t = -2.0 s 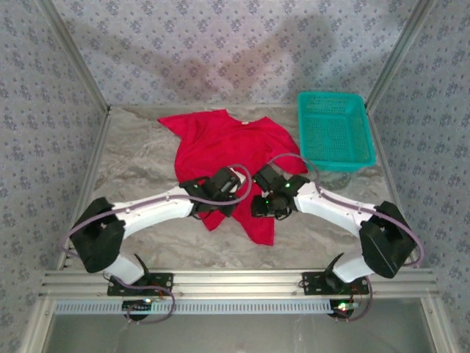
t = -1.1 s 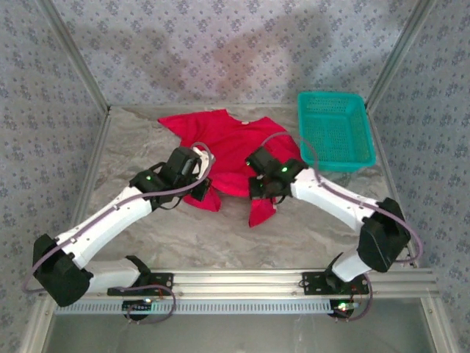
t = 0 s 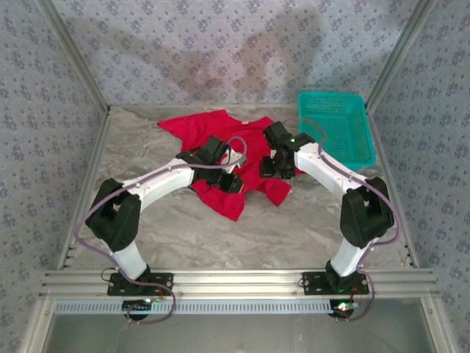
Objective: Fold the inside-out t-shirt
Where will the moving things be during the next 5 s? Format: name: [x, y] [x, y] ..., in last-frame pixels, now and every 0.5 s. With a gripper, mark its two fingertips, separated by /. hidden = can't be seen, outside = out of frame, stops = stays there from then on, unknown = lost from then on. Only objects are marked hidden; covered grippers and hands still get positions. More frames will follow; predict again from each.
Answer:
robot's left gripper: [239, 187]/[241, 188] [234, 193]/[239, 195] [227, 200]/[237, 204] [235, 204]/[246, 208] [236, 206]/[240, 207] [230, 202]/[230, 202] [203, 202]/[203, 202] [203, 202]/[203, 202] [224, 206]/[233, 208] [226, 204]/[241, 208] [224, 199]/[224, 199]
robot's right gripper: [265, 175]/[277, 176] [266, 181]/[278, 181] [266, 184]/[278, 185] [265, 184]/[277, 185] [266, 183]/[278, 185] [267, 184]/[278, 185] [239, 195]/[249, 198] [239, 189]/[239, 189] [234, 182]/[234, 182] [236, 179]/[236, 179] [238, 177]/[238, 177]

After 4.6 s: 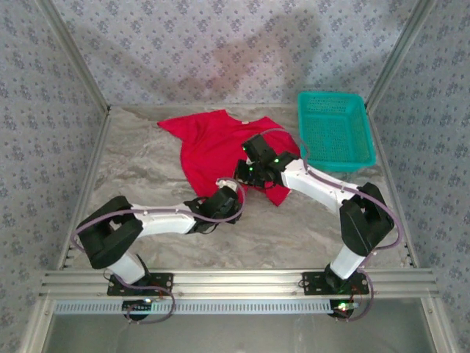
robot's left gripper: [228, 204]/[238, 206] [222, 192]/[222, 192] [211, 179]/[211, 179] [211, 180]/[211, 180] [203, 168]/[203, 168] [194, 187]/[205, 186] [198, 194]/[213, 190] [214, 183]/[214, 183] [207, 169]/[207, 169] [199, 170]/[199, 170] [194, 167]/[194, 167]
robot's right gripper: [236, 179]/[236, 179] [239, 174]/[239, 174] [237, 164]/[243, 165] [223, 187]/[223, 187] [212, 159]/[231, 164] [218, 164]/[235, 170] [219, 164]/[235, 170] [225, 171]/[228, 172] [214, 182]/[215, 183] [201, 179]/[205, 180] [251, 154]/[262, 158]

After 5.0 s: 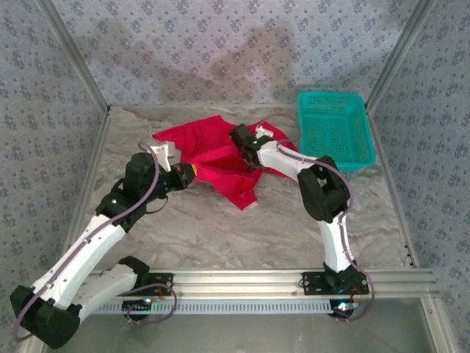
red t-shirt: [228, 153] [229, 153] [231, 153] [232, 153] [231, 151] [224, 165] [235, 167] [242, 173] [244, 173] [241, 168] [236, 172]
robot's left gripper: [194, 168]/[194, 168] [206, 179]/[206, 179] [210, 173]/[210, 173] [209, 164]/[209, 164] [203, 159]/[203, 159] [180, 149]/[180, 149] [181, 167]/[181, 167] [181, 164]/[198, 167] [218, 157]/[234, 165] [227, 149]/[227, 149] [226, 152]/[226, 153]
robot's right gripper: [252, 154]/[263, 158] [247, 162]/[261, 165] [224, 175]/[228, 176] [207, 177]/[221, 181] [211, 163]/[223, 167] [221, 162]/[222, 162] [237, 133]/[237, 133] [235, 137]/[236, 138] [234, 140]/[235, 141] [249, 131]/[252, 132] [263, 153]/[280, 159]

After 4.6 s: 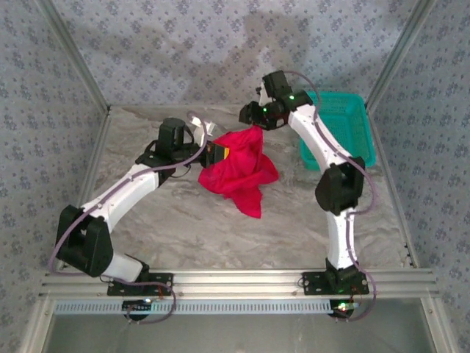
red t-shirt: [241, 168] [235, 173] [229, 178] [225, 184] [226, 185] [229, 184] [232, 174] [226, 167] [222, 165] [229, 182] [231, 188]
robot's left gripper: [227, 150]/[228, 150] [226, 153]/[226, 153] [220, 156]/[220, 156] [180, 167]/[185, 165] [219, 182]/[234, 197] [231, 176]/[231, 176] [219, 132]/[219, 132] [171, 103]/[171, 103] [160, 132]/[160, 132] [183, 180]/[183, 180] [198, 169]/[217, 177]
robot's right gripper: [243, 121]/[253, 124] [259, 153]/[275, 159] [237, 158]/[238, 159] [264, 193]/[264, 193] [261, 181]/[261, 181] [264, 182]/[264, 182] [273, 149]/[273, 149] [295, 111]/[295, 111] [296, 144]/[296, 144] [282, 199]/[282, 199] [270, 177]/[282, 180]

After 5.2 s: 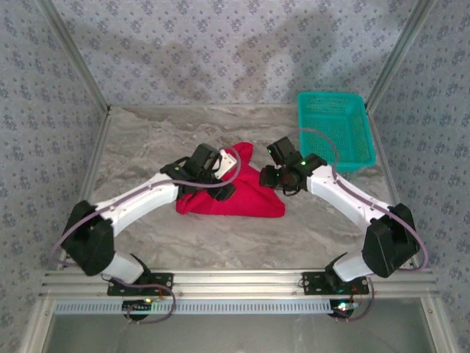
red t-shirt: [231, 188] [231, 188] [230, 188] [230, 188] [230, 188] [229, 188] [226, 182] [214, 164] [216, 171] [217, 174] [215, 166]
robot's left gripper: [214, 173]/[230, 188] [214, 158]/[229, 172] [221, 167]/[227, 173] [218, 165]/[226, 172] [234, 167]/[242, 180] [239, 170]/[242, 176] [234, 161]/[234, 161] [190, 102]/[190, 102] [177, 152]/[177, 152] [179, 149]/[179, 149] [178, 147]/[178, 147]
robot's right gripper: [264, 181]/[277, 183] [259, 189]/[271, 190] [258, 189]/[269, 190] [251, 194]/[263, 196] [262, 205]/[268, 207] [260, 206]/[265, 208] [242, 199]/[259, 205] [249, 150]/[249, 150] [280, 188]/[283, 189] [233, 186]/[237, 186] [236, 149]/[243, 150]

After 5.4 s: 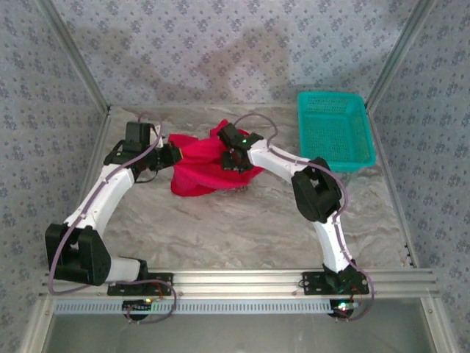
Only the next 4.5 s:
red t-shirt: [213, 160] [213, 160] [209, 158] [229, 150] [231, 174] [230, 180] [230, 179] [225, 168] [229, 173] [229, 178]
robot's left gripper: [180, 155]/[180, 155] [180, 155]/[180, 155] [170, 140]/[170, 140] [169, 139]/[169, 139] [183, 160]/[190, 160] [220, 149]/[232, 159] [234, 151]/[238, 156] [213, 129]/[213, 129] [165, 138]/[165, 138] [179, 154]/[179, 154]
robot's right gripper: [228, 165]/[242, 165] [222, 152]/[236, 153] [226, 156]/[226, 156] [250, 111]/[250, 111] [244, 153]/[253, 155] [272, 171]/[280, 173] [262, 171]/[273, 174] [241, 159]/[242, 159] [302, 181]/[302, 182] [267, 175]/[284, 178]

